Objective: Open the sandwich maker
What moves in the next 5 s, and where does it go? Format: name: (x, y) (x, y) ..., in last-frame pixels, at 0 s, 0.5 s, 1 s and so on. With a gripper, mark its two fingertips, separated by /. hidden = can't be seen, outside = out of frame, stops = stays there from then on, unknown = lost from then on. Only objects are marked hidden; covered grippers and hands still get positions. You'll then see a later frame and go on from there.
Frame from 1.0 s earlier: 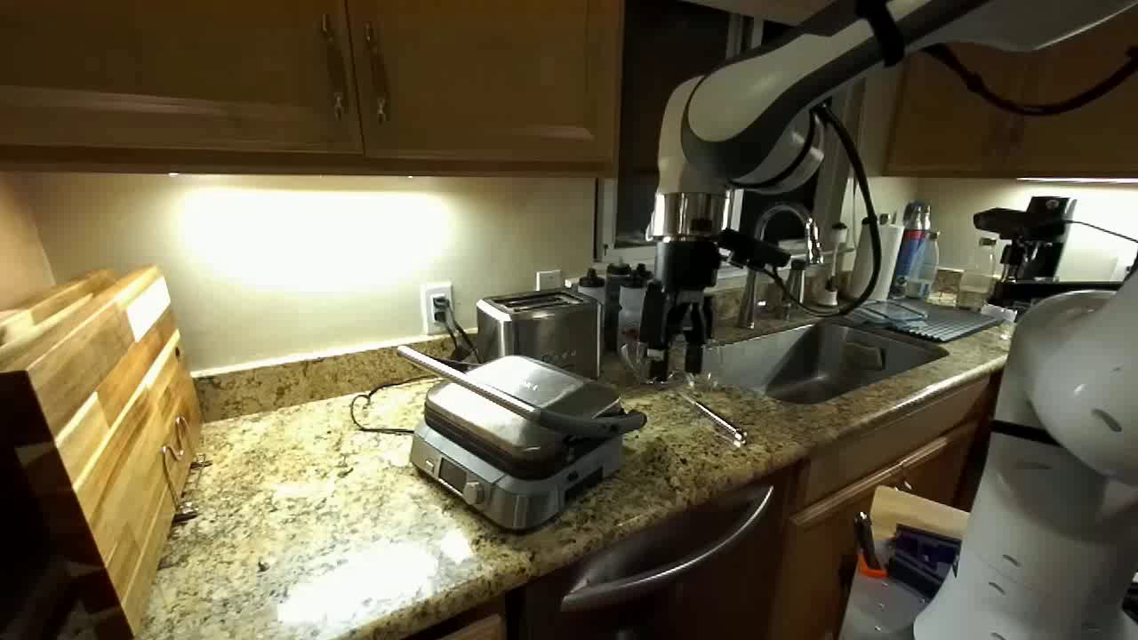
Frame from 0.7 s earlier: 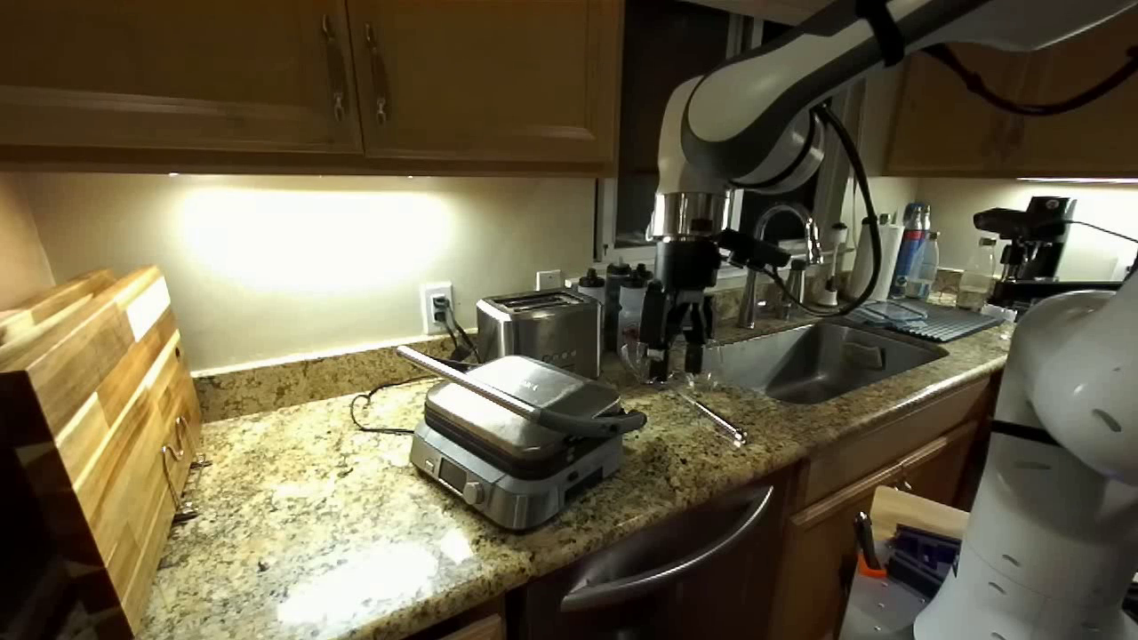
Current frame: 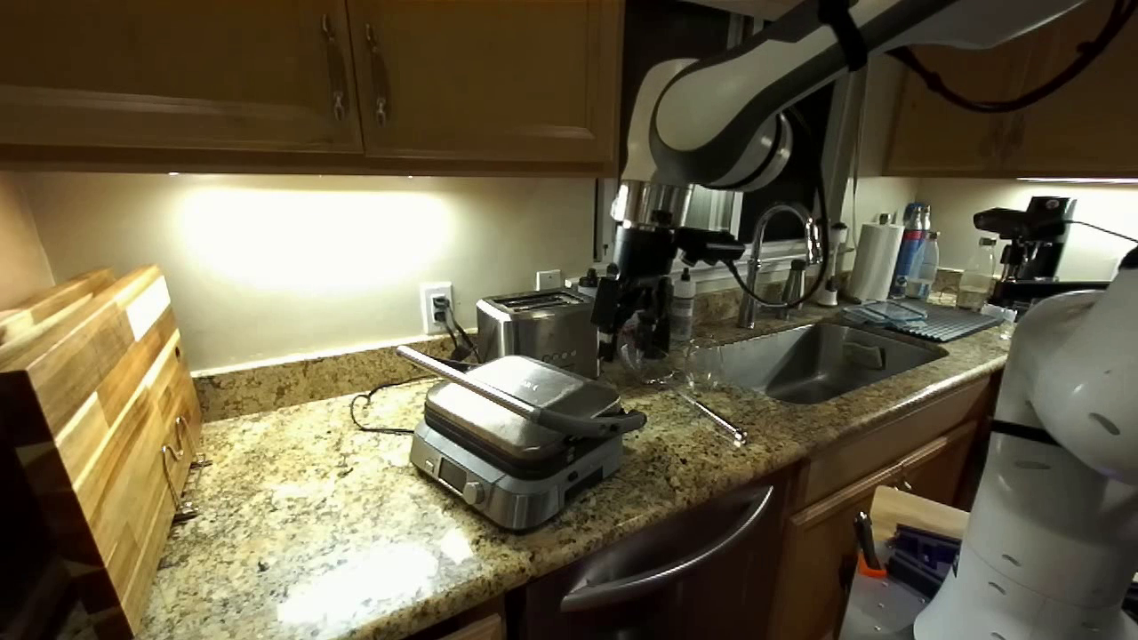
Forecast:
silver sandwich maker: (521, 439) (521, 439) (521, 439) (521, 439) (521, 439) (521, 439) (521, 439) (521, 439) (522, 435) (524, 426) (529, 414)
gripper: (640, 347)/(607, 357) (579, 339)/(548, 359) (558, 338)/(526, 358) (536, 331)/(502, 349) (486, 347)/(446, 365) (472, 379)/(431, 400) (469, 384)/(441, 399) (469, 387)/(457, 393) (471, 383)/(459, 389) (485, 341)/(473, 345) (524, 286)/(513, 288)

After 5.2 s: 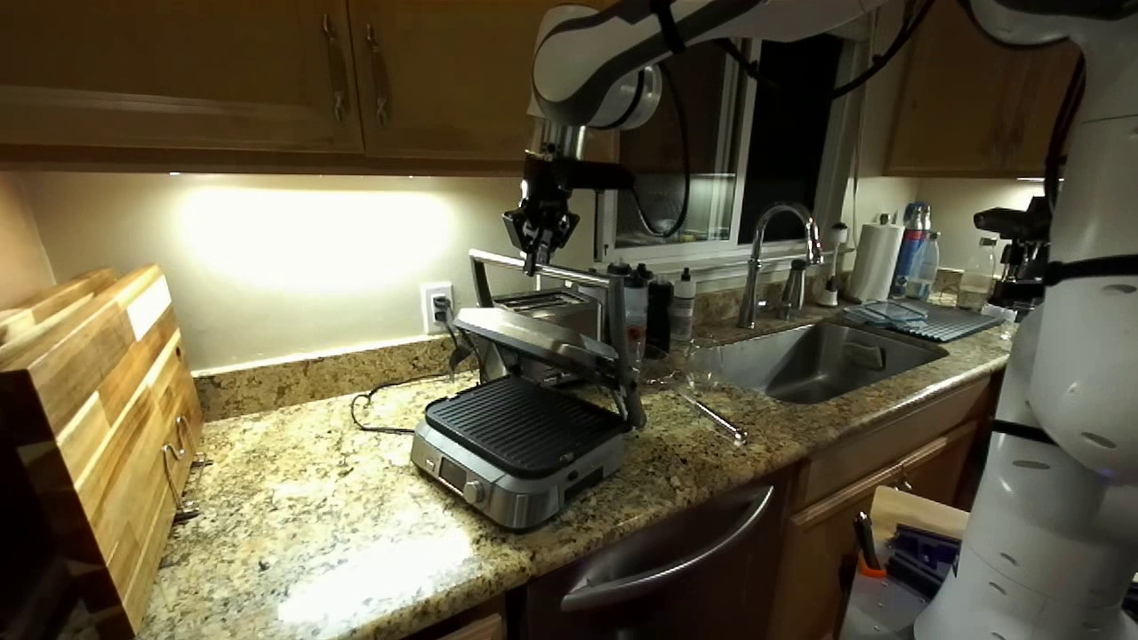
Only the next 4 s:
gripper: (543, 271)/(532, 272) (565, 259)/(555, 261) (564, 259)/(555, 261) (581, 255)/(572, 257) (612, 260)/(603, 262) (637, 276)/(629, 278) (645, 283)/(637, 285) (654, 288)/(630, 292) (661, 267)/(621, 273)

